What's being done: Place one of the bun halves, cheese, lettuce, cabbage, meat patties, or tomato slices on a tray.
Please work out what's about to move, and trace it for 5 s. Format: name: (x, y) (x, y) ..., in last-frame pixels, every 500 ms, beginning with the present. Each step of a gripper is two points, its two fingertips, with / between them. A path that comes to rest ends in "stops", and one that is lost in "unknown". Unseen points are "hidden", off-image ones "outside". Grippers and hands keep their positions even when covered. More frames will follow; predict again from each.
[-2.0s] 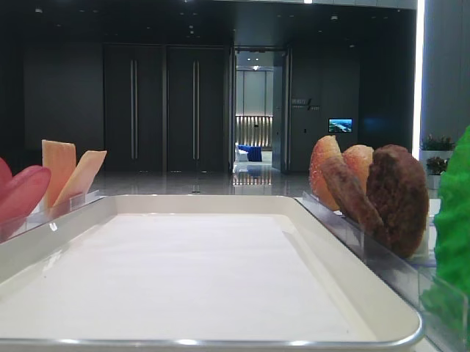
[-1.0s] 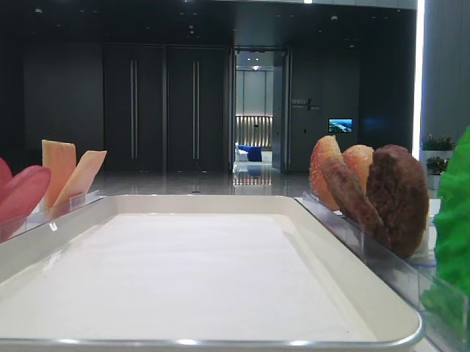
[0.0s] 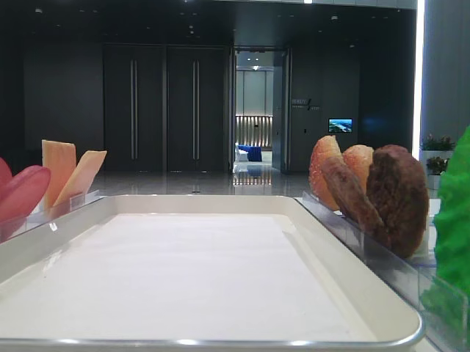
robot's left gripper: outside outside outside outside outside outside outside outside outside outside (12, 72)/(30, 69)

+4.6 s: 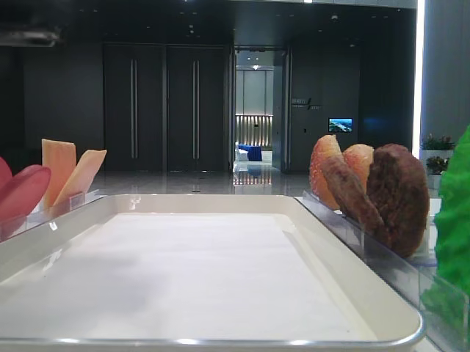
flat bun half: hidden hidden (212, 168) (204, 178) (192, 195) (179, 213) (165, 230) (151, 248) (143, 257) stops
robot's left gripper: outside (46, 71)/(63, 68) (167, 116)/(180, 111) (218, 136)/(229, 128) (178, 175)/(190, 168) (166, 182)/(178, 174) (115, 202)/(155, 182) (115, 155)/(160, 131) (101, 90)/(146, 72) (31, 55)/(74, 54) outside

